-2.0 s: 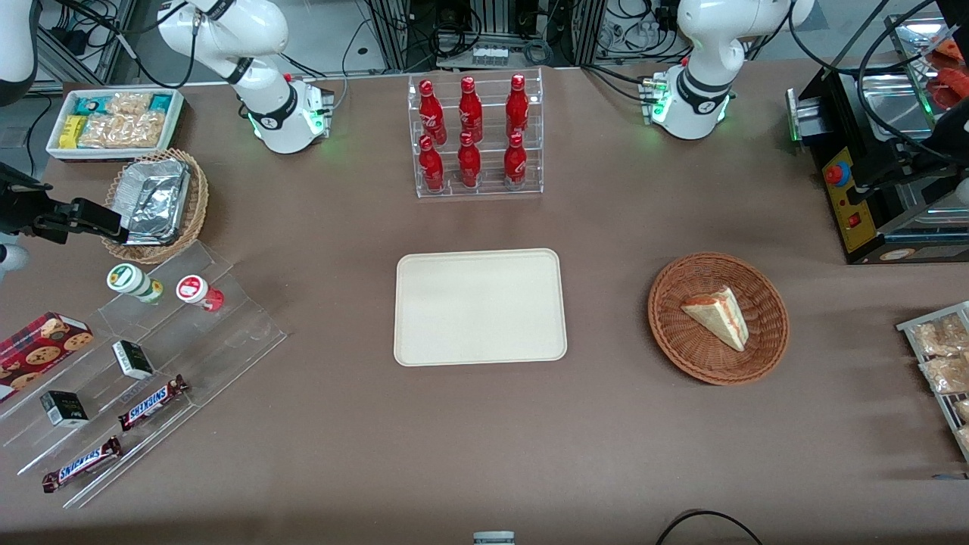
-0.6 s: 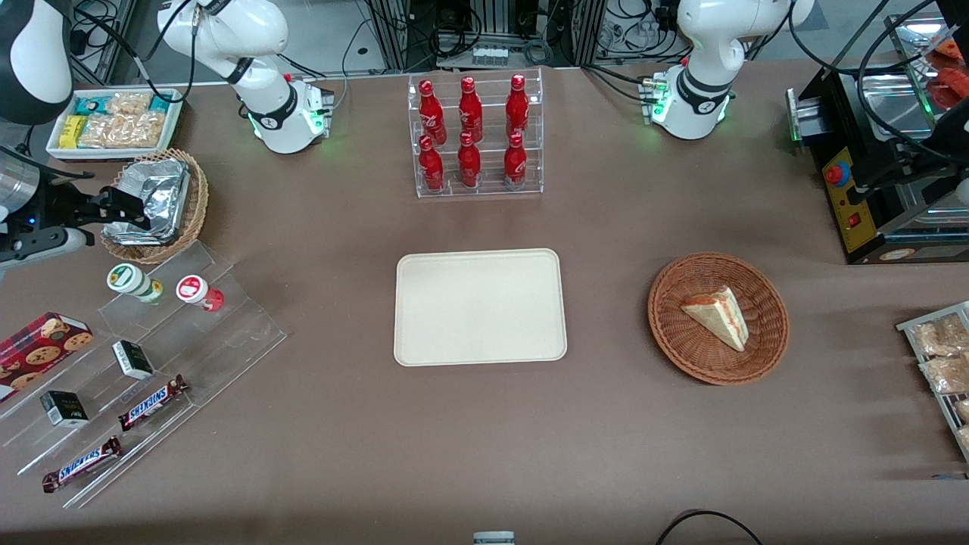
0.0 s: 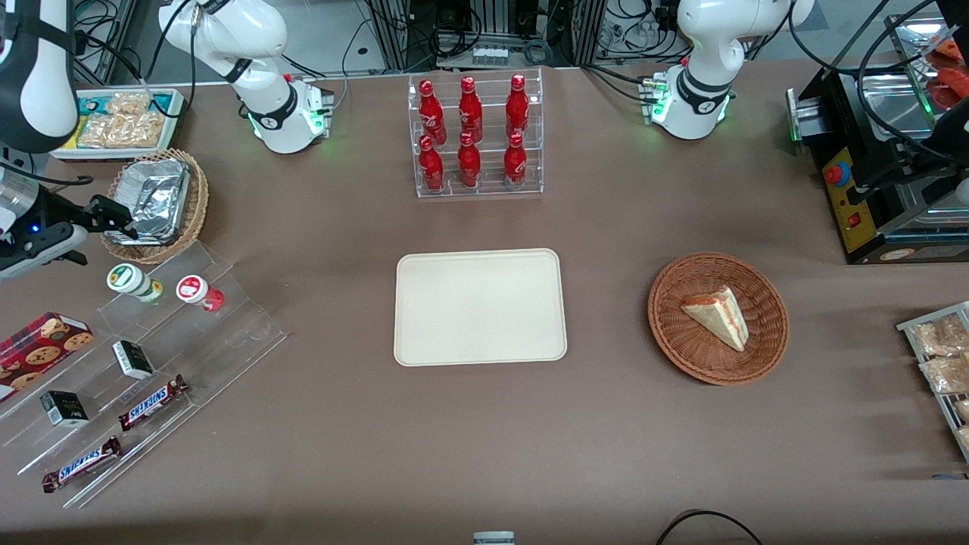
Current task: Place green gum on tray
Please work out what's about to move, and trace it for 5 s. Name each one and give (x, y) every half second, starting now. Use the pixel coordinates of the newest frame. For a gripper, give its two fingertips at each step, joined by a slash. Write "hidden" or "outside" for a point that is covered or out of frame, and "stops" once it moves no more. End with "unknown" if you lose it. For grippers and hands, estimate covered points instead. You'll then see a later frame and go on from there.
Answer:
green gum bottle with white lid: (133, 283) (133, 283) (133, 283) (133, 283) (133, 283) (133, 284) (132, 284) (124, 277) (114, 266) (210, 250) (346, 247)
gripper: (88, 261)/(134, 238) (88, 276)/(134, 252) (93, 288)/(139, 265) (100, 292)/(144, 269) (105, 293)/(148, 270) (108, 292)/(148, 270) (118, 290)/(144, 276) (91, 284)/(119, 267) (97, 274)/(126, 255) (187, 255)/(218, 238) (328, 244)/(358, 235)

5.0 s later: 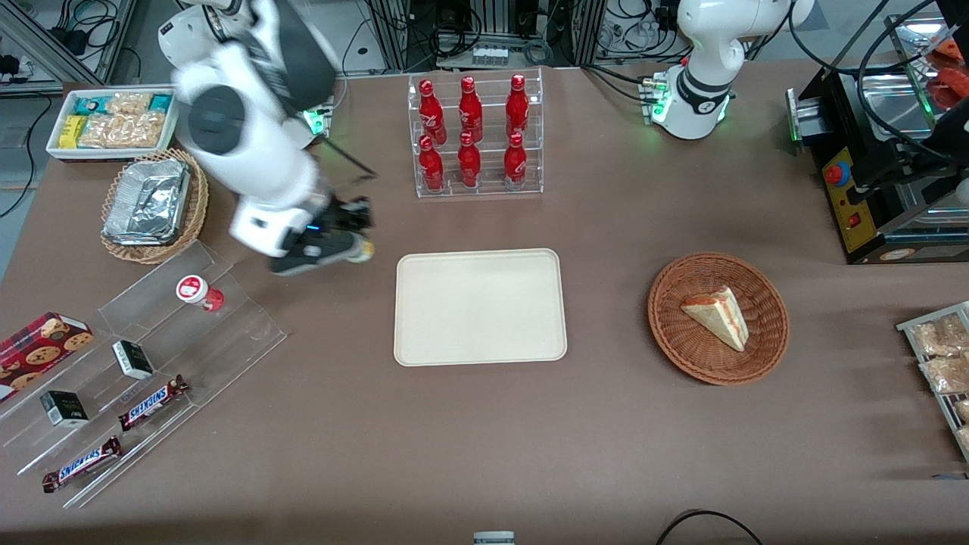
green gum bottle with white lid: (351, 247) hidden hidden hidden hidden hidden hidden (483, 283) stops
gripper: (333, 245)/(363, 236) (434, 264)/(461, 260) (459, 284)/(485, 280) (471, 285)/(495, 281) (472, 284)/(496, 281) (465, 287)/(501, 282) (438, 281)/(482, 278) (319, 249)/(370, 251) (193, 255)/(243, 260) (123, 265)/(174, 266) (85, 264)/(138, 261)

